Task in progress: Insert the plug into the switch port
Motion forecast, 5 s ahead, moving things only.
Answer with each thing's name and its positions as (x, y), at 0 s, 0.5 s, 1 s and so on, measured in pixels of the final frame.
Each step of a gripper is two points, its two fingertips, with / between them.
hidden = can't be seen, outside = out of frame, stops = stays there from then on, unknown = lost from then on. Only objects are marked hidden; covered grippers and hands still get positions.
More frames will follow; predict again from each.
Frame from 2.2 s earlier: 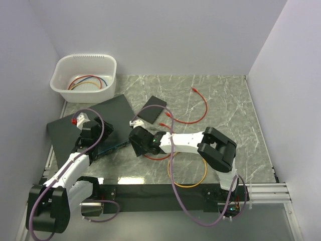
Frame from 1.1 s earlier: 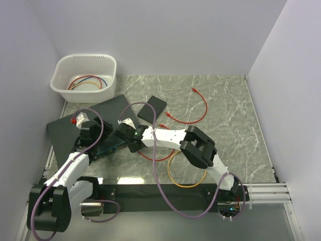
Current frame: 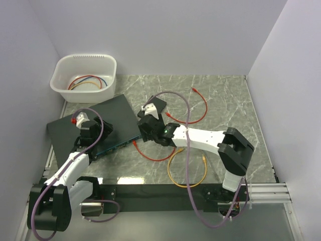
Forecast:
grey network cable: (193, 147) (193, 147) (193, 147) (190, 153) (186, 158) (183, 161) stops
red network cable: (160, 148) (160, 148) (160, 148) (161, 150) (162, 152) stops
robot's left gripper: (102, 134)/(111, 125) (102, 134)/(111, 125) (103, 134)/(111, 125) (103, 134)/(111, 125) (112, 129)/(119, 125) (132, 129)/(137, 130) (139, 138)/(143, 139) (143, 142)/(145, 142) stops
robot's right gripper: (146, 134)/(157, 129) (155, 131)/(164, 128) (149, 129)/(157, 126) (155, 130)/(157, 129) (151, 136)/(152, 136) (142, 153)/(143, 151) (143, 150)/(144, 148) stops

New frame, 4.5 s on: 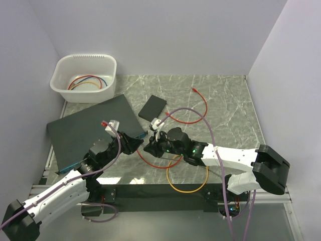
grey network cable: (182, 161) (182, 161) (182, 161) (182, 162) (180, 163) (177, 164) (175, 165) (175, 165) (175, 165) (178, 164) (181, 163)
robot's left gripper: (140, 139)/(143, 139) (141, 140)/(145, 140) (141, 140)/(144, 141) (143, 141)/(144, 141) (143, 142)/(143, 142) (128, 137)/(131, 136) (120, 138)/(127, 136) (119, 138)/(126, 136) (120, 138)/(126, 136) (134, 138)/(139, 137) (140, 138)/(145, 138)
robot's right gripper: (144, 149)/(145, 148) (144, 150)/(145, 148) (144, 149)/(145, 148) (144, 149)/(146, 147) (148, 139)/(156, 131) (144, 164)/(150, 155) (142, 173)/(148, 162) (141, 171)/(146, 162) (145, 164)/(145, 164) (147, 149)/(147, 149) (147, 151)/(147, 151)

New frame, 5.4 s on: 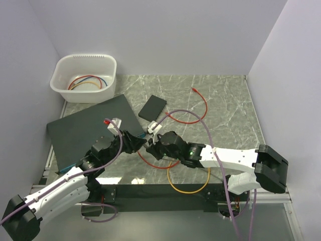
yellow network cable: (187, 176) (187, 176) (187, 176) (187, 176) (187, 176) (187, 176) (187, 176) (184, 175) (181, 173) stops
robot's left gripper: (142, 139)/(146, 140) (146, 142)/(147, 142) (146, 141)/(146, 141) (145, 142)/(146, 142) (144, 141)/(145, 141) (144, 141)/(145, 141) (137, 139)/(145, 138) (113, 133)/(123, 126) (109, 135)/(118, 128) stops
robot's right gripper: (147, 149)/(147, 149) (148, 148)/(148, 148) (145, 147)/(153, 139) (145, 146)/(150, 141) (144, 146)/(148, 143) (145, 146)/(145, 145) (146, 146)/(146, 145) (141, 146)/(141, 145) (142, 144)/(142, 144) stops

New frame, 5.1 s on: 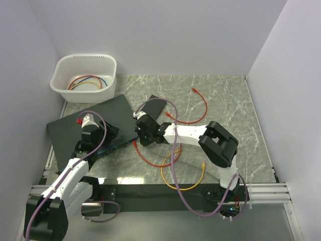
robot's right gripper: (142, 142)/(143, 142) (142, 142)/(142, 142) (141, 142)/(142, 142) (140, 141)/(141, 141) (141, 141)/(142, 141) (141, 141)/(142, 141) (142, 141)/(142, 141) (141, 139)/(141, 139) (142, 140)/(148, 138) (144, 143)/(151, 139) (138, 141)/(144, 136)

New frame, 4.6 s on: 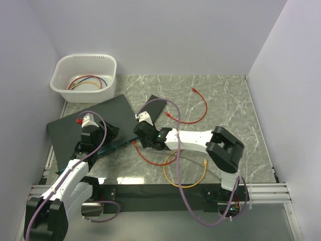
robot's right gripper: (145, 141)/(152, 138) (137, 143)/(144, 138) (139, 149)/(144, 144) (139, 150)/(144, 146) (141, 150)/(142, 149) (145, 149)/(146, 148) (139, 155)/(139, 154) (140, 148)/(141, 147) (144, 143)/(145, 142) (144, 144)/(145, 143) (142, 144)/(143, 144)

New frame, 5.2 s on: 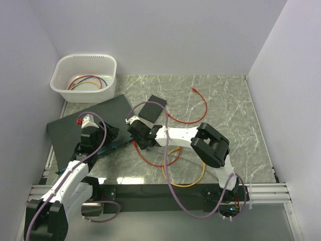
robot's right gripper: (142, 144)/(143, 144) (143, 144)/(144, 143) (141, 145)/(142, 144) (141, 144)/(142, 144) (140, 142)/(141, 142) (140, 139)/(141, 139) (136, 138)/(144, 133) (137, 127)/(146, 123) (139, 120)/(147, 119) (134, 127)/(141, 126) (135, 130)/(143, 128)

